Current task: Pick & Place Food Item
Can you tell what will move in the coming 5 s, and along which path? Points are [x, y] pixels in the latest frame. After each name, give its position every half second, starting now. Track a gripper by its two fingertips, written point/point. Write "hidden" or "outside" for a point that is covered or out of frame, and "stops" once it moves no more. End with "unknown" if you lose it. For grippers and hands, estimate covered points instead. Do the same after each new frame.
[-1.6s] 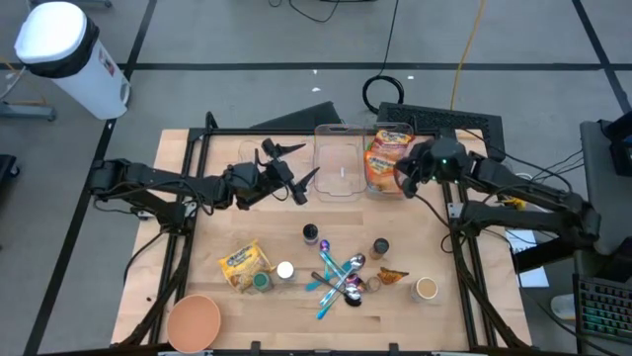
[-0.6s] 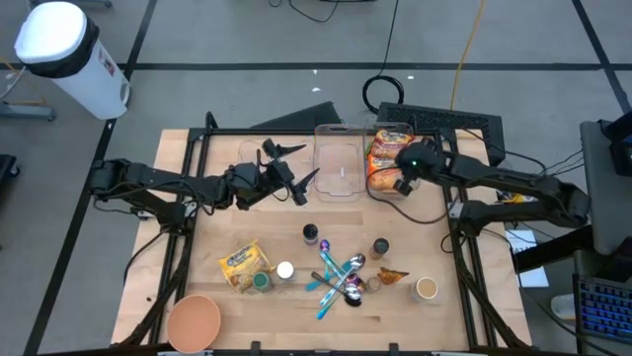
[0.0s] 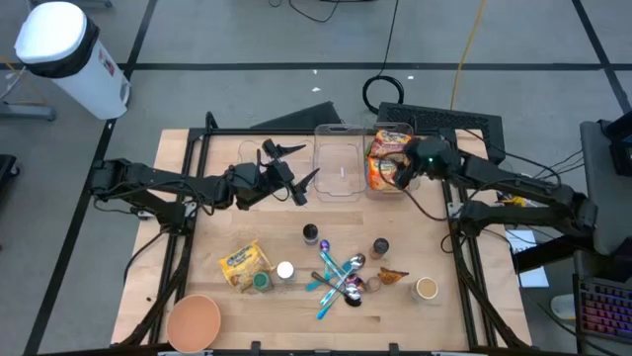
yellow snack packet: [246, 266] [246, 266] [246, 266] [246, 266] [246, 266] [246, 266] [246, 267] [244, 263] [243, 240] [262, 212] [293, 188]
robot's left gripper: [306, 145]/[319, 168] [306, 146]/[319, 168] [306, 146]/[319, 169] [303, 163]/[312, 187] [249, 212]/[257, 233] [231, 236]/[240, 254] [235, 240]/[243, 258] [238, 249]/[239, 253] [236, 238]/[236, 238] [259, 189]/[259, 190] [297, 167]/[297, 168]
robot's right gripper: [390, 162]/[399, 153] [388, 171]/[388, 170] [388, 169]/[388, 169] [387, 168]/[389, 164] [375, 197]/[375, 189] [371, 207]/[371, 199] [371, 207]/[371, 198] [371, 207]/[371, 199] [371, 208]/[370, 199] [369, 202]/[370, 193] [355, 178]/[359, 162]

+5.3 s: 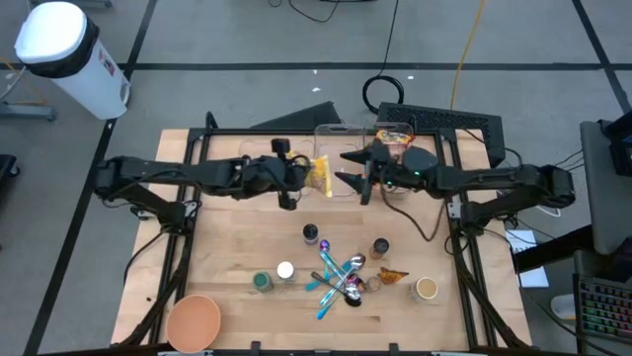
yellow snack packet: [312, 174] [315, 174] [317, 174] [334, 166] [373, 150] [388, 145] [388, 148] stops
robot's left gripper: [309, 166]/[309, 166] [312, 166]/[312, 167] [312, 168]/[312, 169] [308, 155]/[311, 167] [295, 148]/[301, 164] [297, 155]/[302, 171] stops
robot's right gripper: [335, 171]/[340, 155] [321, 174]/[325, 161] [322, 170]/[323, 166] [330, 164]/[330, 164] [379, 135]/[379, 135] [386, 141]/[386, 141] [396, 149]/[398, 147] [394, 146]/[405, 137] [385, 171]/[389, 155] [389, 241]/[388, 220] [381, 252]/[381, 233]

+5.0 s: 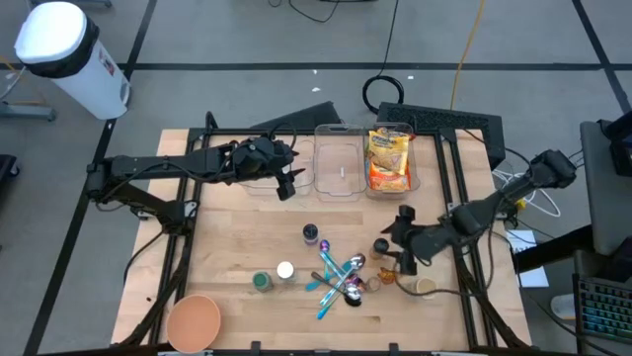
red spice jar with black lid: [379, 248] [375, 243] [370, 238] [359, 210] [341, 152] [329, 142] [328, 146] stops
robot's right gripper: [381, 252]/[381, 233] [379, 255]/[378, 237] [379, 252]/[379, 239] [360, 211]/[362, 198] [341, 144]/[344, 133] [328, 140]/[332, 131] [325, 146]/[329, 135] [333, 153]/[336, 139] [392, 218]/[393, 200] [399, 284]/[396, 263] [399, 279]/[400, 263]

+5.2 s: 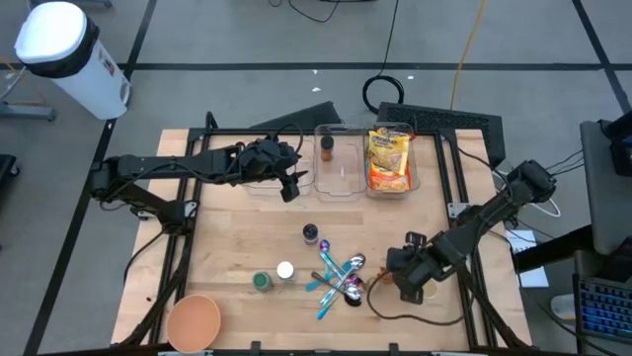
small orange-brown sauce pouch: [391, 276] [390, 270] [377, 244] [358, 196] [353, 150] stops
robot's right gripper: [401, 279]/[402, 266] [400, 267]/[400, 266] [390, 245]/[390, 245] [367, 186]/[367, 186] [361, 137]/[361, 137] [355, 144]/[355, 144] [352, 146]/[353, 142] [356, 189]/[354, 174] [379, 296]/[364, 281] [368, 271]/[363, 248] [410, 277]/[421, 258]

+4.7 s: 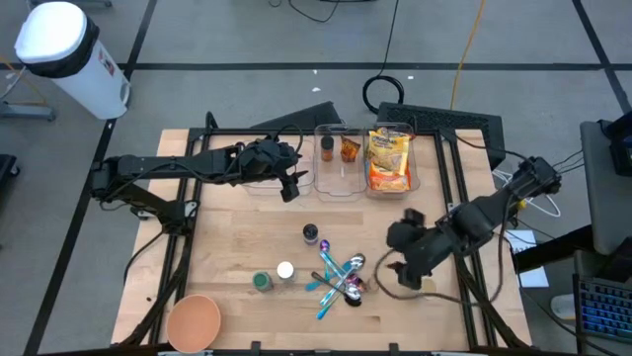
white canister with tan top: [424, 290] hidden hidden hidden hidden hidden [354, 148] [347, 153] [348, 156] [350, 159] [351, 162]
robot's right gripper: [388, 266]/[391, 242] [413, 288]/[425, 269] [421, 295]/[432, 277] [421, 291]/[430, 276] [392, 271]/[396, 254] [363, 202]/[365, 184] [353, 161]/[355, 145] [353, 169]/[355, 154] [358, 175]/[358, 159] [358, 169]/[358, 152] [357, 175]/[356, 159]

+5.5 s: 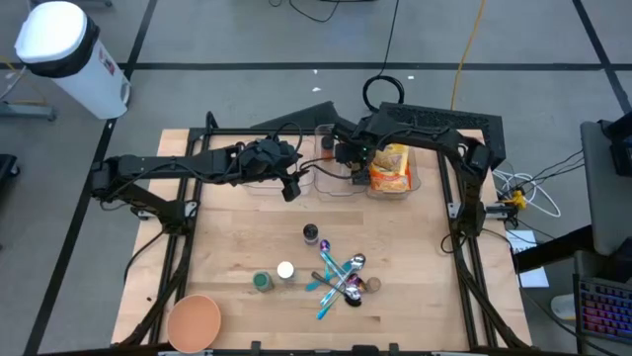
purple-labelled shaker with black lid: [310, 234] [310, 234] [310, 234] [310, 234] [310, 234] [310, 234] [311, 233] [314, 231] [323, 202] [329, 170] [329, 152]
robot's left gripper: [302, 156]/[308, 170] [302, 156]/[308, 170] [302, 155]/[309, 169] [308, 154]/[315, 168] [312, 214]/[310, 231] [313, 219]/[313, 242] [312, 220]/[313, 239] [312, 224]/[312, 238] [323, 191]/[324, 206] [323, 149]/[327, 163] [325, 146]/[329, 158]
robot's right gripper: [359, 176]/[359, 157] [362, 177]/[362, 156] [364, 195]/[369, 171] [368, 232]/[367, 205] [380, 232]/[378, 205] [378, 234]/[376, 207] [378, 233]/[376, 207] [377, 232]/[376, 205] stops

